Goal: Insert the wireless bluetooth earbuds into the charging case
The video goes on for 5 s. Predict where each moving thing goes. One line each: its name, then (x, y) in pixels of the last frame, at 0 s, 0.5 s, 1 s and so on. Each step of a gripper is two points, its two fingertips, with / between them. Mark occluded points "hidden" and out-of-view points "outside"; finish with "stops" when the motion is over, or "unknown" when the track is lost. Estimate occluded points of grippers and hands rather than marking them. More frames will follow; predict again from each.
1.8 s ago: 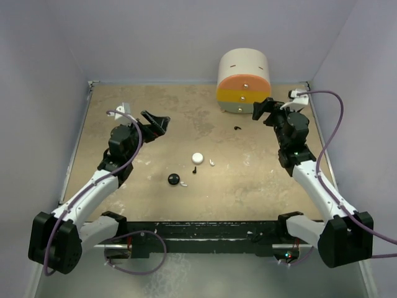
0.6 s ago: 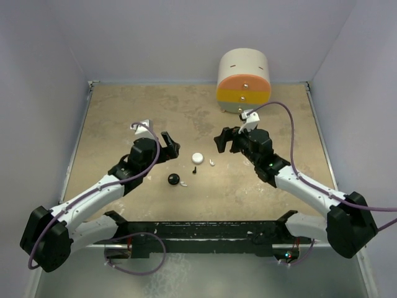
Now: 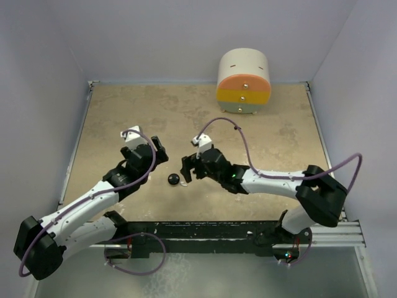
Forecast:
black round charging case: (174, 179) hidden hidden hidden hidden (184, 149) (189, 143) (188, 146) (187, 148) stops
robot's left gripper: (144, 155)/(164, 148) (131, 158)/(150, 148) (128, 159)/(146, 148) (127, 159)/(145, 149) (128, 159)/(146, 148) (142, 154)/(159, 146) (161, 142)/(173, 136) (174, 142)/(182, 138) (178, 143)/(184, 141) (180, 145)/(185, 143) (182, 146)/(185, 144)
robot's right gripper: (181, 171)/(198, 161) (163, 183)/(181, 174) (164, 183)/(180, 175) (167, 182)/(180, 176) (170, 180)/(179, 175) (188, 139)/(197, 133) (186, 148)/(194, 139) (185, 151)/(192, 142) (184, 153)/(190, 144) (183, 155)/(189, 146) (180, 152)/(186, 142)

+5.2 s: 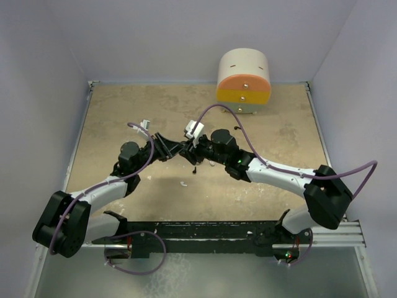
robot's right gripper: (180, 152)/(186, 142) (180, 152)/(186, 142) (180, 152)/(186, 142) (189, 146)/(205, 130) (191, 150)/(208, 137) (187, 154)/(201, 139) (185, 154)/(198, 140) (186, 152)/(194, 144) (186, 152)/(193, 144) (186, 152)/(194, 144) (184, 155)/(196, 141)

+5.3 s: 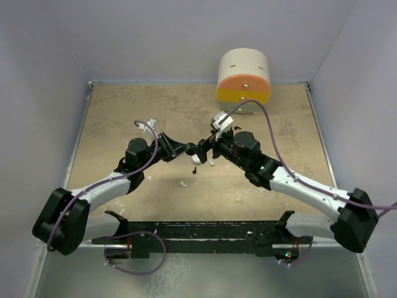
robot's left gripper: (188, 147)/(189, 146) (187, 147)/(189, 146) (187, 144)/(189, 143) (189, 143)/(190, 142) (191, 144)/(192, 143) (189, 144)/(193, 142) (189, 144)/(192, 142) (189, 144)/(191, 143) (189, 144)/(191, 143) (185, 143)/(187, 142) (184, 139)/(186, 138)
robot's right gripper: (192, 145)/(210, 131) (195, 146)/(214, 135) (191, 153)/(207, 141) (187, 155)/(202, 142) (186, 150)/(196, 141) (187, 149)/(195, 142) (187, 150)/(195, 143) (187, 151)/(195, 144) (184, 154)/(199, 140) (200, 144)/(220, 134) (195, 148)/(215, 140)

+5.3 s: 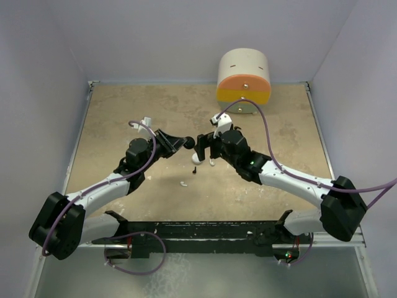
black round charging case: (189, 143) (188, 145) (186, 143) (176, 143) (174, 143) stops
robot's left gripper: (184, 140)/(186, 139) (184, 141)/(186, 140) (183, 140)/(185, 139) (169, 142)/(171, 141) stops
robot's right gripper: (195, 146)/(215, 138) (194, 146)/(213, 139) (195, 143)/(214, 136) (224, 130)/(242, 131) (230, 128)/(248, 127) (226, 125)/(244, 125) (226, 128)/(243, 129) (225, 125)/(242, 126) (224, 125)/(240, 126) (223, 126)/(239, 126) (221, 128)/(237, 128)

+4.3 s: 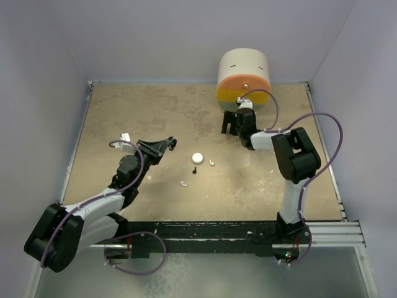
robot's right gripper: (223, 126)/(240, 126) (222, 128)/(238, 128) (221, 129)/(237, 129) (226, 129)/(241, 129) (227, 127)/(240, 128) (227, 127)/(238, 127) (227, 127)/(236, 128) (227, 127)/(236, 128) (228, 127)/(236, 127) (230, 126)/(236, 127) (232, 126)/(234, 126)

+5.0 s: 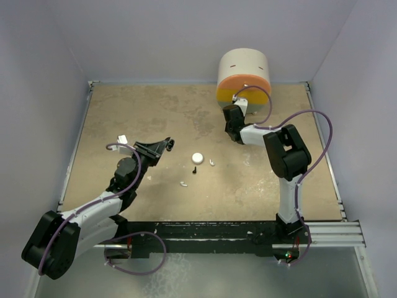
robot's right gripper: (232, 126)/(234, 126) (232, 128)/(234, 128) (223, 135)/(225, 135) (220, 135)/(224, 135) (219, 135)/(224, 135) (220, 135)/(225, 135) (224, 135)/(229, 134) stops

